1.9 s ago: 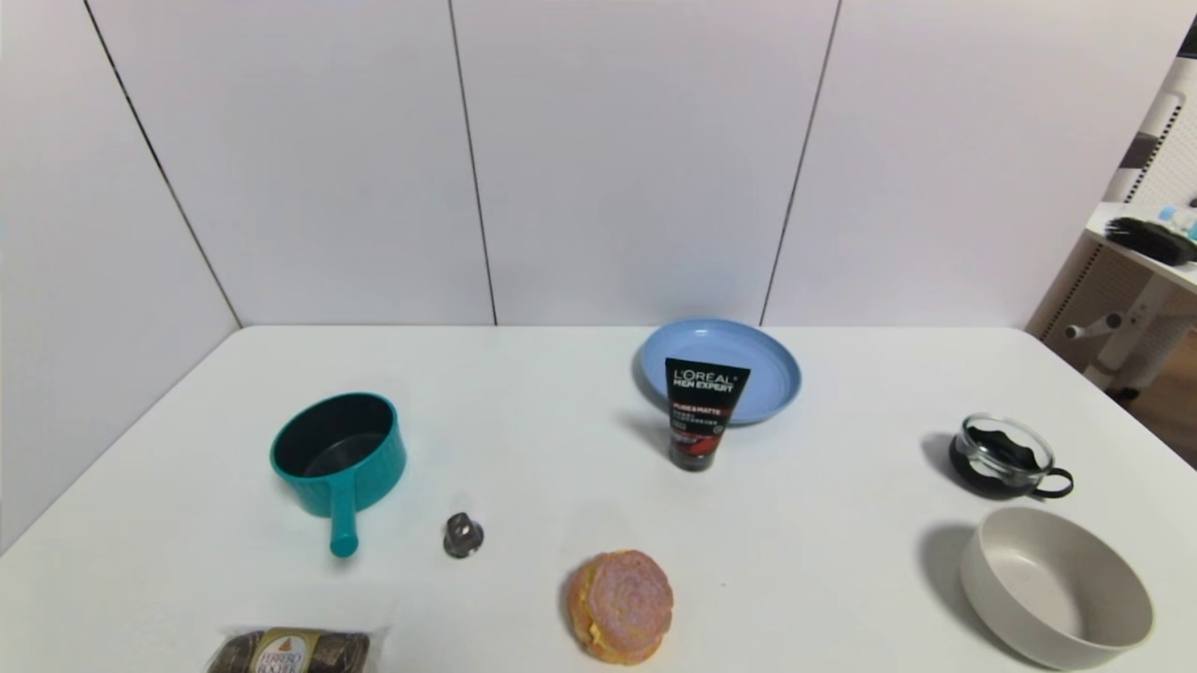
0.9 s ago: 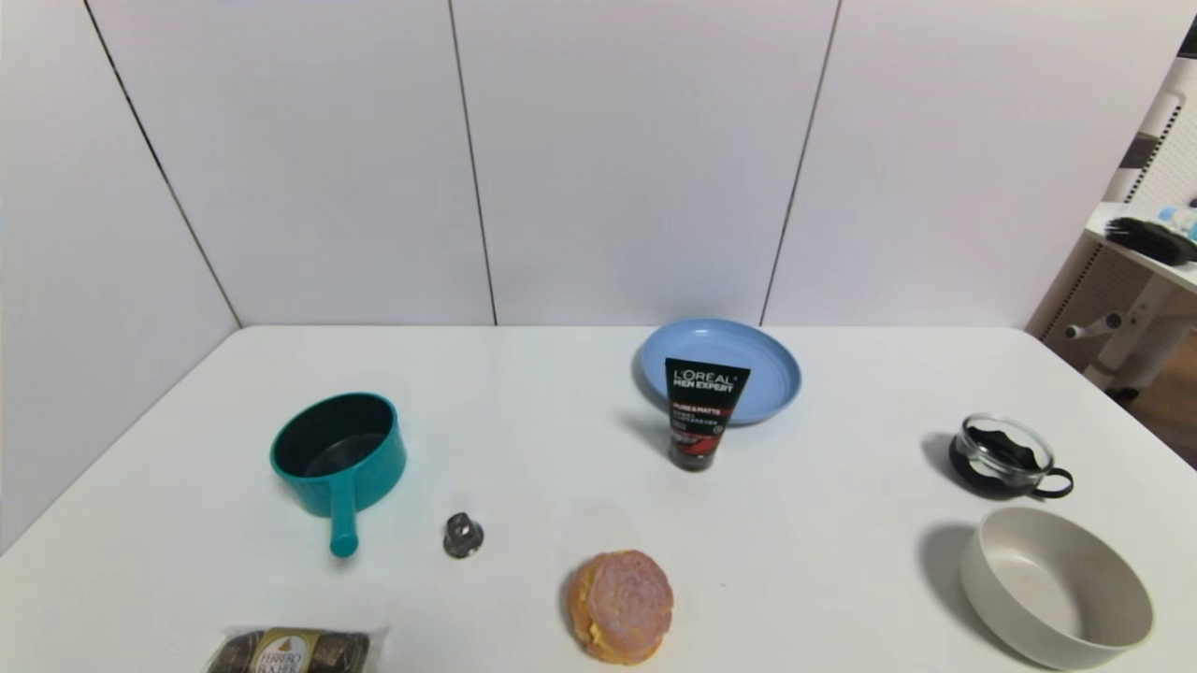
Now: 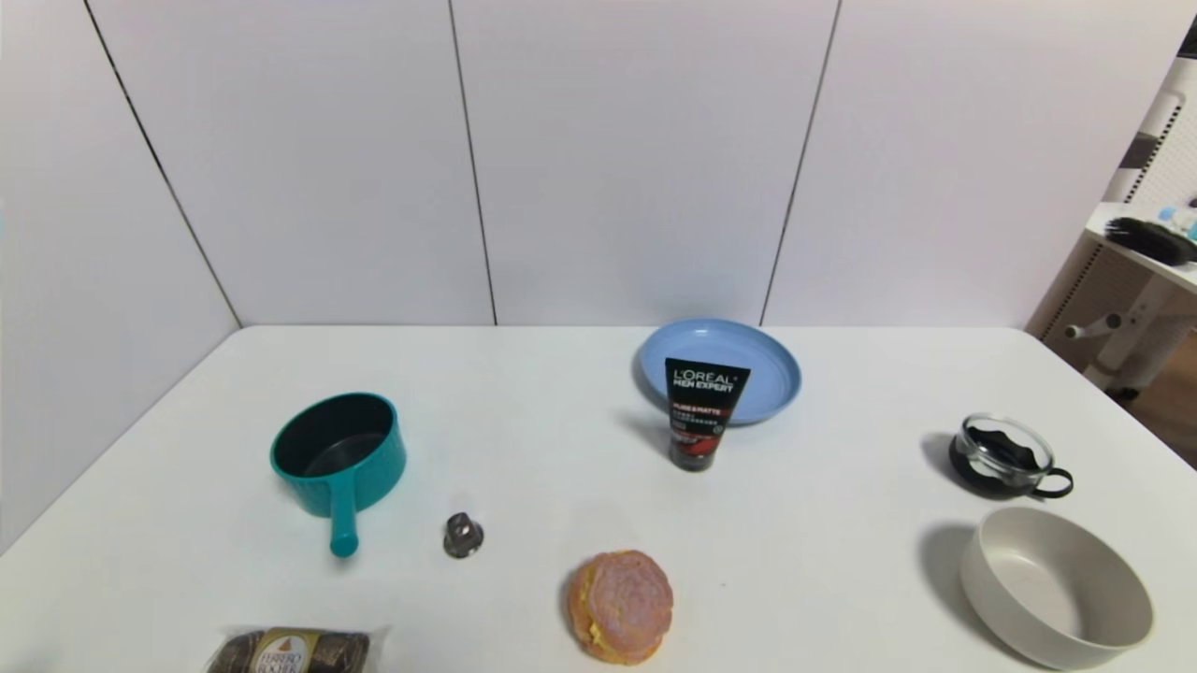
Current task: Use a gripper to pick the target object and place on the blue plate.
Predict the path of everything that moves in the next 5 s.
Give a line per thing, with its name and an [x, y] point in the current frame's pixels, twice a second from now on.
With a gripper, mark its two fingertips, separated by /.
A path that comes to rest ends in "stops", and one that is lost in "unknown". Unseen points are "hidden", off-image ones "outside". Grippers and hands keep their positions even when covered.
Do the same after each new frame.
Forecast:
robot's left gripper: outside outside/[124, 438] [142, 271]/[231, 345] [241, 313]/[345, 338] [238, 402]/[375, 400] [264, 474]/[401, 446] [260, 501]/[394, 460] [280, 493]/[397, 456] [293, 500]/[406, 462] [315, 493]/[420, 455] [322, 493]/[411, 458]

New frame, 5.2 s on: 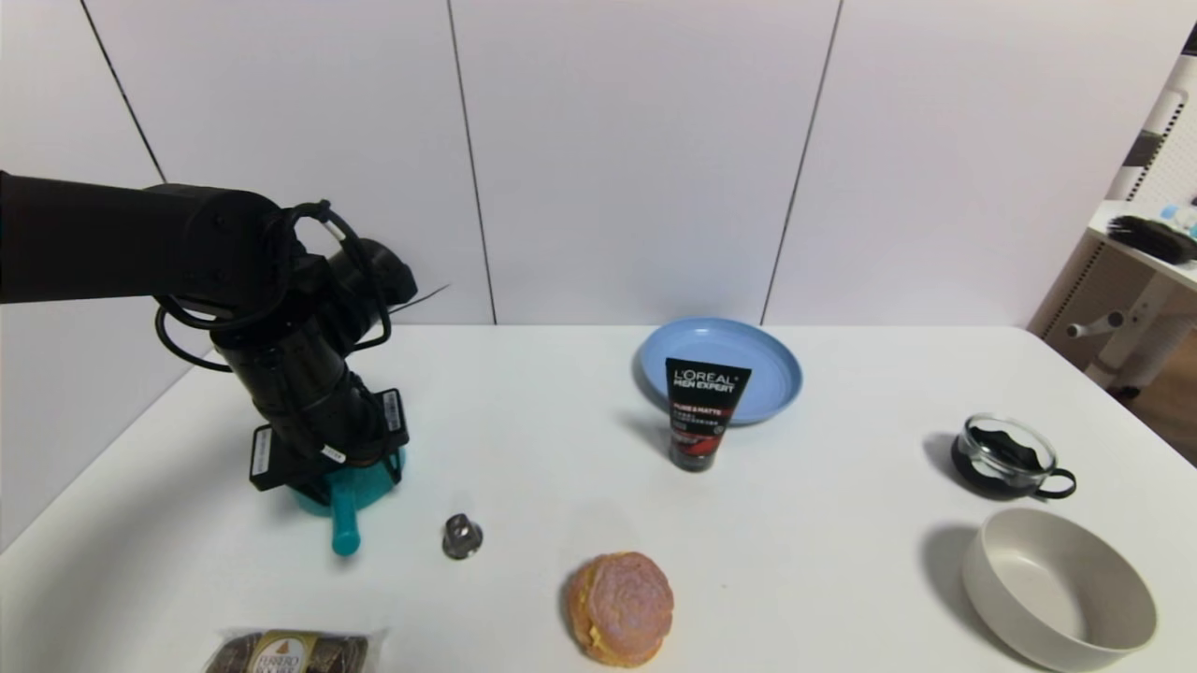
teal saucepan: [339, 456] [349, 433] [355, 430] [381, 386] [423, 335] [550, 292] [659, 294] [678, 301] [688, 311] [690, 320] [696, 330]
robot's left gripper: [336, 488]/[398, 464] [357, 483]/[373, 477] [352, 475]/[368, 469] [345, 445]/[362, 441] [380, 373]/[394, 373] [512, 326]/[523, 329] [607, 327]/[617, 332] [634, 326]/[642, 331] [644, 343]/[653, 348] [647, 352]/[655, 357] [650, 362]/[658, 367]

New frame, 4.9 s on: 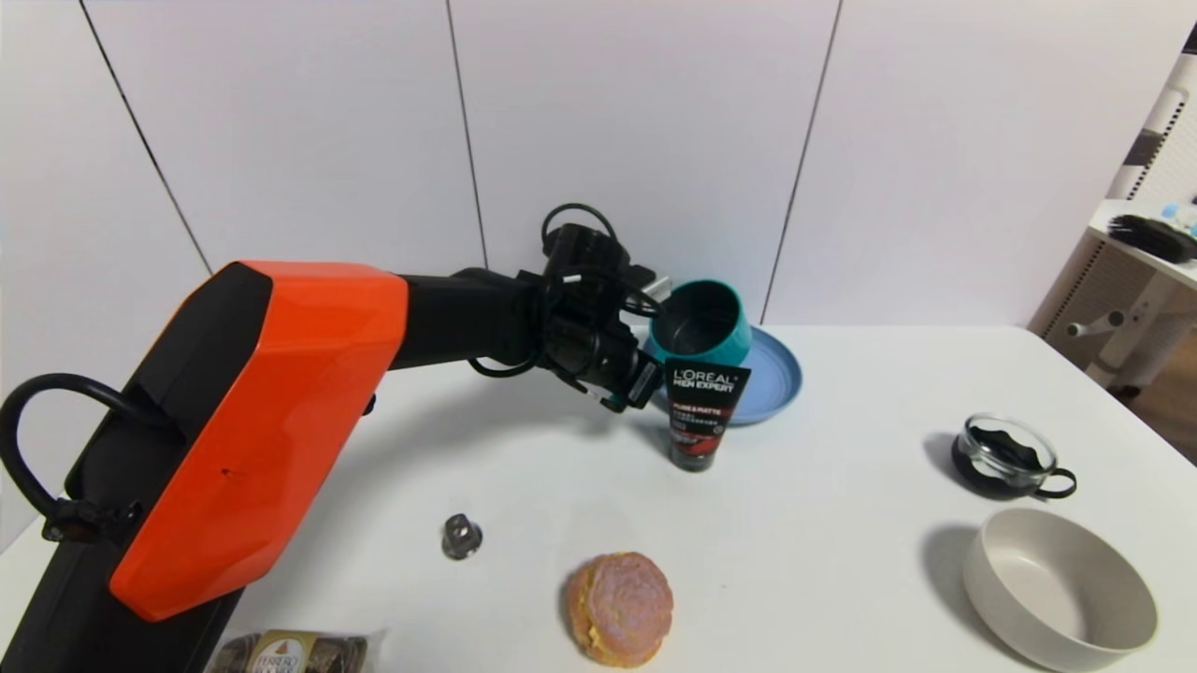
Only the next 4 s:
robot's left gripper: [650, 362]/[658, 368] [645, 359]/[663, 371] [630, 350]/[672, 378] [567, 308]/[623, 349] [374, 316]/[440, 381] [69, 446]/[161, 550] outside outside outside

